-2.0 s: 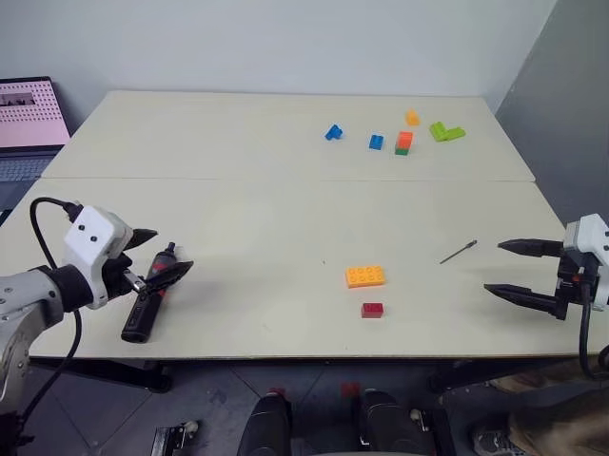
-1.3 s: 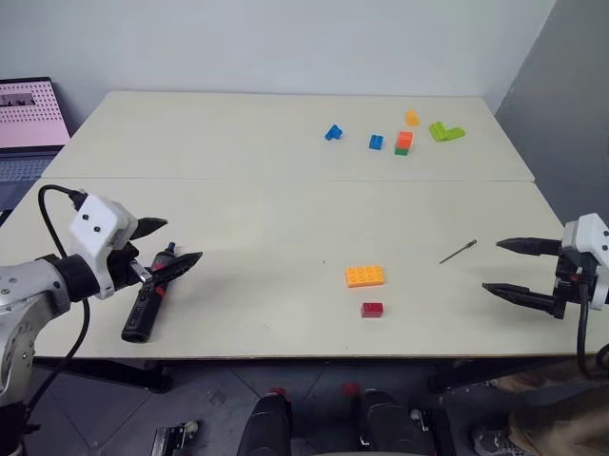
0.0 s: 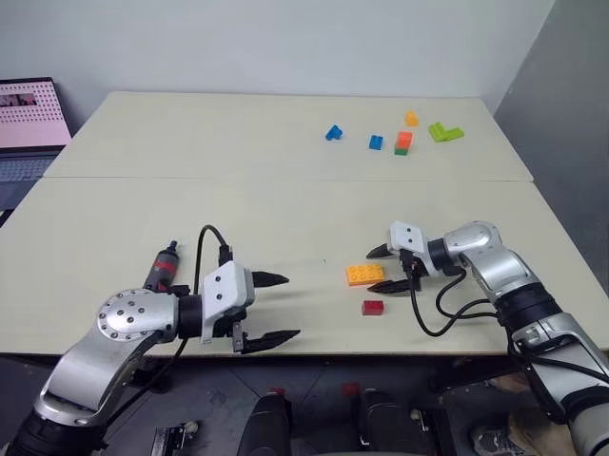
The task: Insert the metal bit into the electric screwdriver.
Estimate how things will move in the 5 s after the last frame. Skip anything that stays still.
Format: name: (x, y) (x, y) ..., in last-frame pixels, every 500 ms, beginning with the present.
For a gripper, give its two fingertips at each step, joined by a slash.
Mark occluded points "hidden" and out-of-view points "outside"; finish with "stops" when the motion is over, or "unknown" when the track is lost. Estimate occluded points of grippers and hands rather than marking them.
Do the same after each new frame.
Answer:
orange rectangular toy brick: (364, 276) (408, 245) (451, 214) (497, 203) (516, 221) stops
small red toy brick: (371, 309) (371, 309) (371, 309) (371, 309) (371, 309) (371, 309) (371, 309) (378, 302) (425, 272) (517, 257) (537, 256)
left gripper: (290, 280)/(302, 331) (311, 267)/(324, 317) (331, 254)/(346, 303) (353, 242)/(369, 293) (366, 241)/(383, 293) (323, 254)/(337, 300) (303, 300)/(305, 355) (310, 299)/(314, 356) (334, 274)/(342, 330) (351, 255)/(364, 308) (348, 244)/(365, 293)
right gripper: (365, 256)/(366, 289) (409, 233)/(407, 258) (452, 209)/(447, 227) (500, 202)/(489, 214) (527, 221)/(506, 226) (486, 201)/(452, 225) (374, 283)/(377, 329) (370, 291)/(371, 311) (422, 267)/(416, 277) (522, 250)/(509, 259) (550, 244)/(516, 250)

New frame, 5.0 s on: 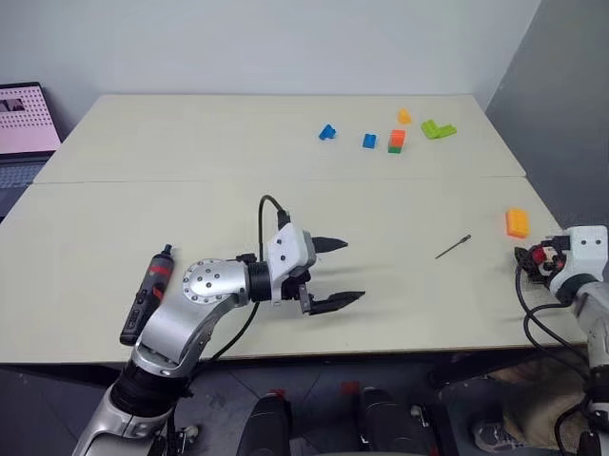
black and red electric screwdriver: (149, 294) (149, 294) (149, 294) (149, 294) (149, 294) (150, 294) (173, 278) (286, 219) (322, 210) (307, 222) (304, 227)
left gripper: (348, 244)/(365, 293) (265, 220)/(298, 245) (146, 217)/(198, 231) (140, 238)/(185, 247) (140, 252)/(181, 257) (155, 251)/(178, 258) (179, 238)/(202, 245) (290, 182)/(312, 190) (324, 175)/(346, 181) (302, 190)/(324, 198) (294, 197)/(318, 205)
right gripper: (550, 244)/(516, 250) (462, 212)/(436, 248) (376, 221)/(376, 271) (359, 231)/(365, 285) (347, 238)/(359, 294) (353, 238)/(365, 295) (369, 226)/(378, 283) (399, 199)/(395, 255) (399, 193)/(387, 246) (399, 200)/(389, 252) (432, 199)/(424, 244)

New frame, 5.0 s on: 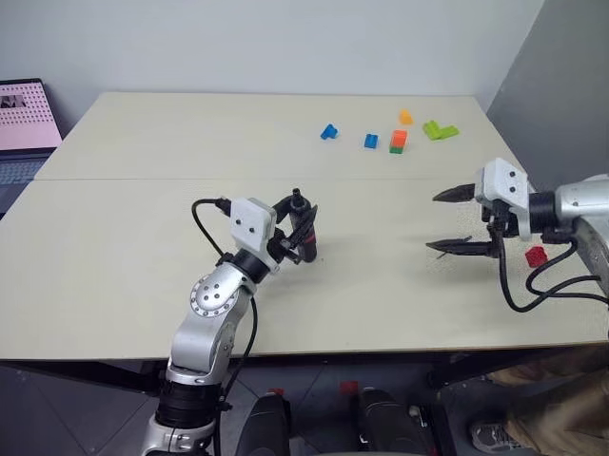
black and red electric screwdriver: (304, 227) (331, 225) (333, 227) (327, 227) (320, 224) (314, 219) (310, 215) (306, 212) stops
thin metal bit: (456, 248) (456, 248) (451, 244) (438, 235) (412, 207) (361, 146) (338, 134) (325, 120) (317, 119) (304, 127) (304, 129)
left gripper: (294, 197)/(318, 205) (328, 193)/(351, 205) (330, 196)/(352, 207) (323, 195)/(346, 206) (316, 193)/(338, 201) (309, 189)/(333, 196) (304, 185)/(328, 191) (299, 182)/(323, 186) (294, 179)/(319, 182) stops
right gripper: (432, 199)/(424, 244) (450, 224)/(458, 253) (445, 240)/(453, 251) (433, 231)/(435, 238) (408, 203)/(407, 207) (363, 138)/(359, 142) (340, 125)/(337, 130) (326, 112)/(321, 116) (319, 109)/(313, 113) (306, 118)/(300, 122) (305, 121)/(299, 123)

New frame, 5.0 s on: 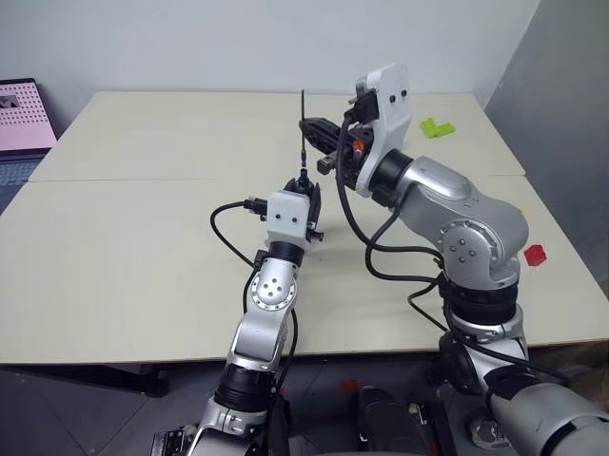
thin metal bit: (304, 129) (303, 136) (304, 135) (302, 139) (303, 142) (302, 143) (302, 145) (303, 144) stops
right gripper: (305, 121)/(299, 123) (304, 126)/(298, 129) (306, 124)/(300, 127) (304, 129)/(297, 133) (306, 132)/(299, 135) (304, 135)/(297, 140) (304, 143)/(297, 148) (307, 142)/(281, 164) (308, 123)/(278, 144) (304, 128)/(289, 138) (302, 134)/(293, 138)

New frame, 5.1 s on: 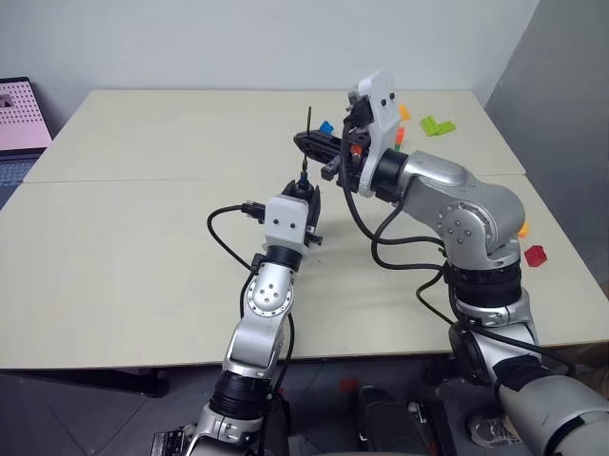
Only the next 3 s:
thin metal bit: (307, 143) (307, 147) (305, 149) (304, 149) (330, 181) (356, 213) (368, 234)
left gripper: (294, 180)/(318, 185) (295, 182)/(320, 186) (294, 182)/(319, 187) (294, 180)/(319, 185) (307, 192)/(320, 205) (319, 204)/(321, 225) (326, 214)/(323, 237)
right gripper: (302, 134)/(293, 139) (301, 139)/(293, 144) (299, 139)/(287, 153) (307, 125)/(274, 159) (351, 154)/(328, 195) (395, 182)/(383, 232) (411, 198)/(403, 252)

